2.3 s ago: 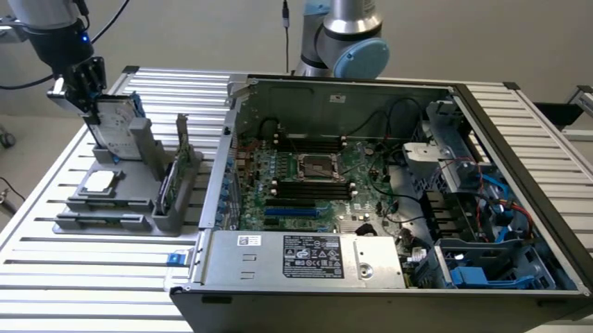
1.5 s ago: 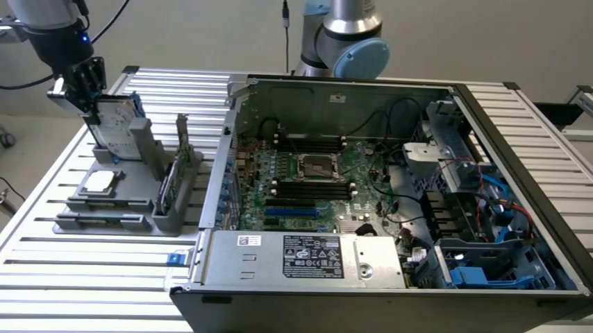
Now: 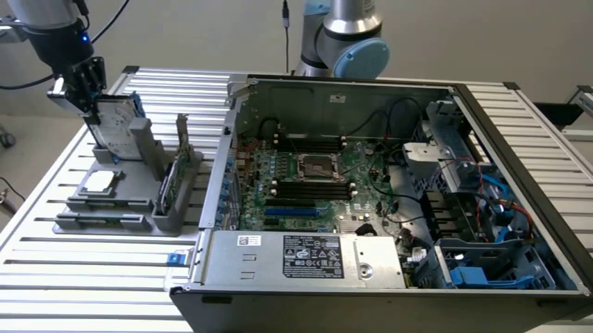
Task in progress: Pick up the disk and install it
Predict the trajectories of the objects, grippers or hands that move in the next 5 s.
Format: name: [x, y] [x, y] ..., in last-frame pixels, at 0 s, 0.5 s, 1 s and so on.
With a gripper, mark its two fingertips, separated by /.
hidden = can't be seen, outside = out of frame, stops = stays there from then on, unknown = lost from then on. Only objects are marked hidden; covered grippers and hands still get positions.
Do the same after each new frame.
hard disk in blue caddy: [120, 128] [120, 126] [119, 124] [119, 122] [118, 120] [117, 118] [115, 115] [114, 111] [112, 107] [111, 103] [111, 95]
gripper: [102, 118]/[97, 125] [102, 117]/[97, 124] [101, 114]/[96, 122] [100, 112]/[95, 120] [100, 110]/[94, 117] [99, 108]/[93, 115] [98, 105]/[93, 113] [98, 103]/[92, 111] [96, 100]/[90, 107] [92, 93]/[86, 100] [88, 85]/[82, 92]

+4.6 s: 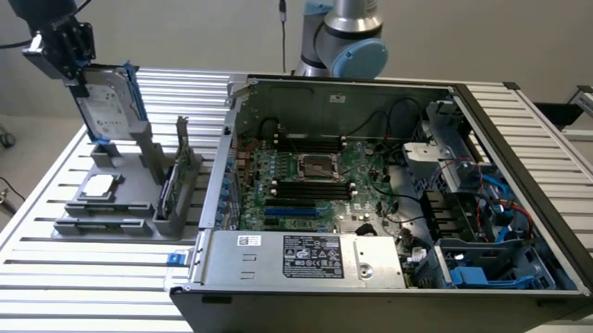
hard disk in blue caddy: [110, 103] [111, 94] [112, 85] [112, 76] [114, 67] [123, 59] [132, 51] [142, 43] [154, 35] [166, 28] [180, 19]
gripper: [92, 92]/[85, 99] [87, 83]/[80, 89] [82, 71]/[75, 77] [85, 61]/[78, 67] [92, 53]/[85, 60] [100, 46]/[94, 52] [109, 38]/[103, 44] [120, 30]/[114, 37] [132, 22]/[126, 29] [144, 13]/[139, 20] [156, 4]/[152, 11]

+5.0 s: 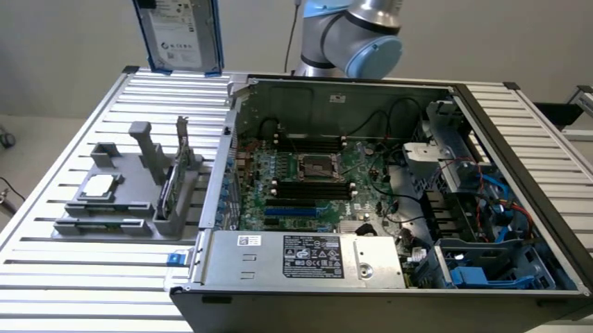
hard disk in blue caddy: [180, 19] [194, 18] [208, 16] [222, 15] [236, 14] [252, 14] [265, 17] [273, 21] [281, 27] [295, 31] [311, 36]
gripper: [156, 4]/[152, 11] outside/[165, 6] outside/[180, 4] outside/[196, 3] outside/[211, 2] outside/[228, 2] outside/[243, 3] [250, 0]/[249, 8] [258, 5]/[257, 13] [270, 10]/[269, 18] [286, 15]/[286, 24]

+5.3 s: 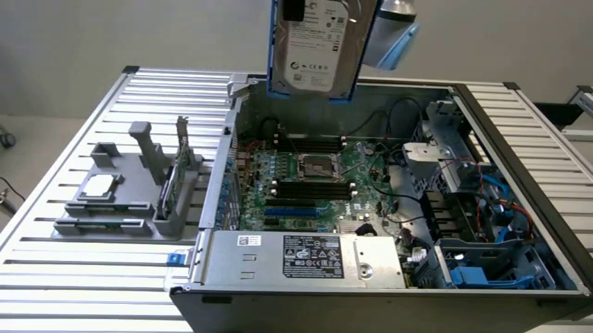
hard disk in blue caddy: [322, 39] [341, 44] [361, 49] [384, 55] [409, 58] [435, 62] [461, 68] [487, 77] [508, 87] [527, 100] [541, 111]
gripper: [296, 18]/[297, 27] [314, 23]/[316, 33] [334, 28]/[336, 39] [356, 34]/[360, 45] [379, 39]/[384, 50] [404, 44]/[410, 56] [429, 50]/[436, 63] [453, 57]/[463, 71] [475, 66]/[485, 80] [494, 77]/[507, 92] [512, 89]/[526, 106]

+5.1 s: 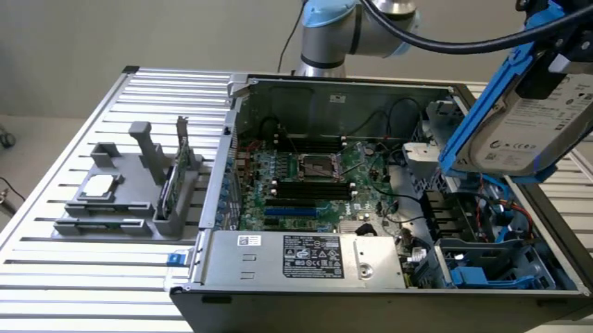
hard disk in blue caddy: [544, 114] [564, 135] [577, 152] [586, 168] [586, 176] [578, 181] [571, 186] [563, 190] stops
gripper: [516, 92]/[530, 109] [533, 107]/[549, 126] [552, 123]/[570, 144] [562, 138]/[581, 160] [559, 144]/[577, 166] [553, 152]/[570, 174] [545, 157]/[562, 179] [539, 163]/[555, 184] stops

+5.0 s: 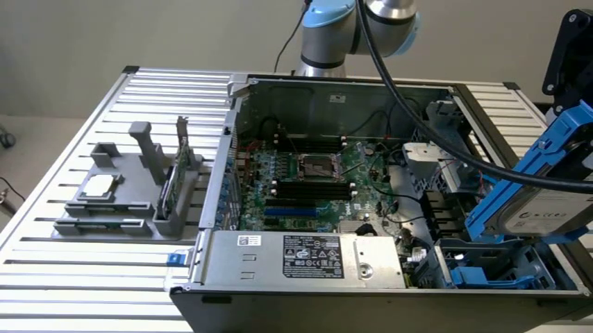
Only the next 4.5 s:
hard disk in blue caddy: [562, 191] [554, 195] [546, 201] [536, 207] [534, 210] stops
gripper: [538, 163]/[554, 185] [532, 168]/[548, 189] [523, 174]/[537, 195] [517, 180]/[531, 201] [515, 184]/[528, 205] stops

